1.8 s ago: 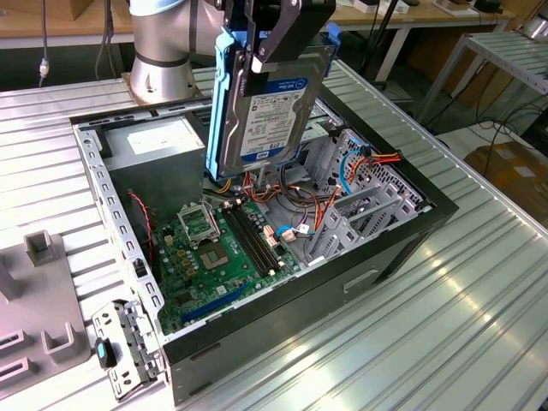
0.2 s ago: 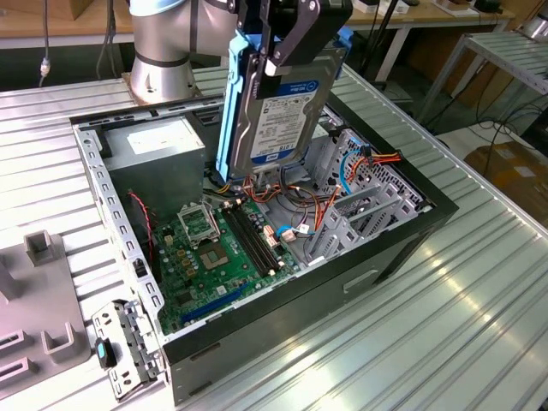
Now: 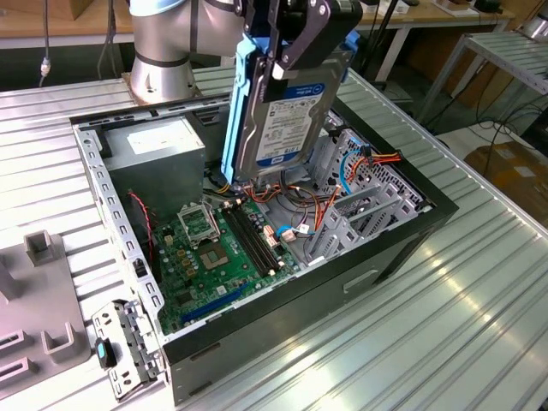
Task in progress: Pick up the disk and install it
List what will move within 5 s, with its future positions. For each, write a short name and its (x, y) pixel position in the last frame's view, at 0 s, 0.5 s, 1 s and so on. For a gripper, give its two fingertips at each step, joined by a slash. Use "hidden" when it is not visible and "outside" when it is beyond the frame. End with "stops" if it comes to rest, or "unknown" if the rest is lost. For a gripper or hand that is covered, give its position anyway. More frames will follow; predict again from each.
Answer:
hard disk in blue caddy: (287, 108) (294, 110) (298, 112) (301, 114) (302, 114) (312, 116) (327, 121) (338, 123) (351, 124) (360, 125) (369, 126)
gripper: (259, 81)/(274, 99) (267, 83)/(282, 102) (271, 84)/(287, 103) (275, 86)/(291, 104) (276, 86)/(291, 104) (280, 90)/(296, 109) (308, 96)/(325, 115) (318, 98)/(335, 116) (332, 98)/(349, 116) (345, 100)/(362, 117) (354, 101)/(371, 118)

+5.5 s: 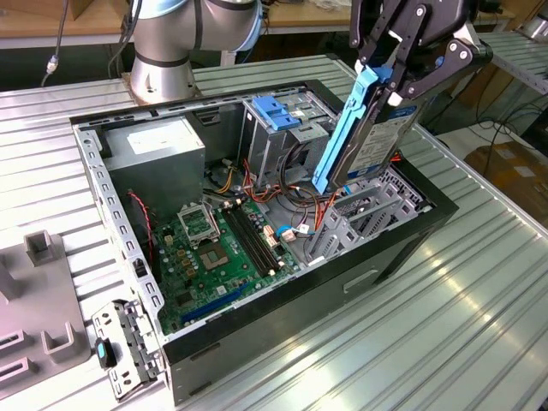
hard disk in blue caddy: (377, 127) (382, 128) (384, 128) (384, 128) (385, 129) (387, 130) (389, 131) (391, 132) (392, 134) stops
gripper: (362, 102)/(379, 119) (369, 102)/(386, 119) (371, 102)/(388, 119) (371, 103)/(388, 119) (371, 103)/(388, 119) (374, 103)/(391, 120) (376, 105)/(393, 122) (378, 107)/(395, 123) stops

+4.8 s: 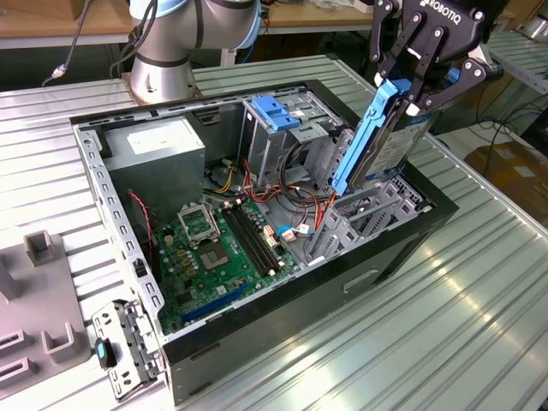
hard disk in blue caddy: (394, 135) (394, 136) (395, 136) (395, 136) (395, 137) (396, 142) (397, 148) (399, 152) stops
gripper: (381, 110)/(397, 126) (381, 110)/(397, 126) (381, 111)/(398, 127) (382, 111)/(398, 127) (383, 112)/(399, 128) (382, 117)/(398, 133) (386, 126)/(402, 142) stops

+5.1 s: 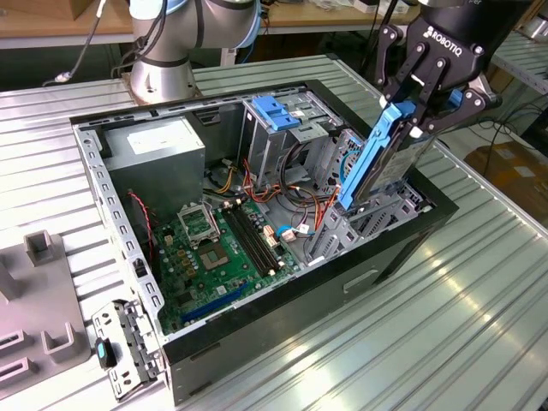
hard disk in blue caddy: (397, 154) (396, 155) (396, 157) (395, 158) (394, 159) (393, 161) (393, 162) (392, 162) (392, 163) (385, 172) (371, 193)
gripper: (385, 130)/(401, 145) (384, 131)/(400, 147) (384, 132)/(399, 148) (383, 134)/(398, 150) (382, 136)/(398, 152) (382, 137)/(397, 153) (381, 138)/(397, 154) (381, 139)/(396, 154) (380, 140)/(395, 156) stops

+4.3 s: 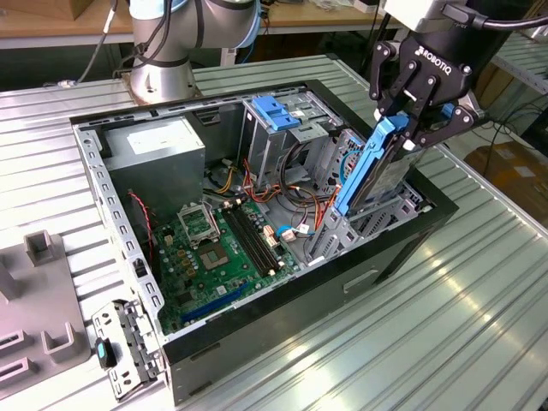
hard disk in blue caddy: (391, 164) (377, 185) (362, 206) (350, 223) stops
gripper: (380, 141)/(395, 157) (379, 143)/(394, 159) (378, 143)/(394, 159) (376, 142)/(395, 161) (381, 163)/(385, 167) (387, 172)/(387, 173) (389, 176)/(389, 176) stops

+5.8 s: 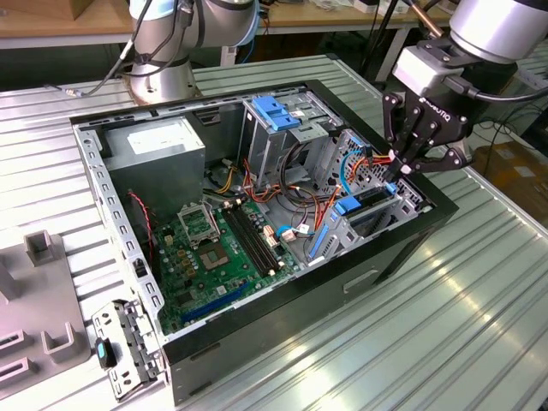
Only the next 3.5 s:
gripper: (394, 176)/(394, 176) (394, 175)/(395, 176) (395, 175)/(395, 175) (395, 174)/(396, 174) (398, 173)/(398, 173) (400, 172)/(400, 172) (402, 170)/(402, 171) (404, 169)/(404, 169)

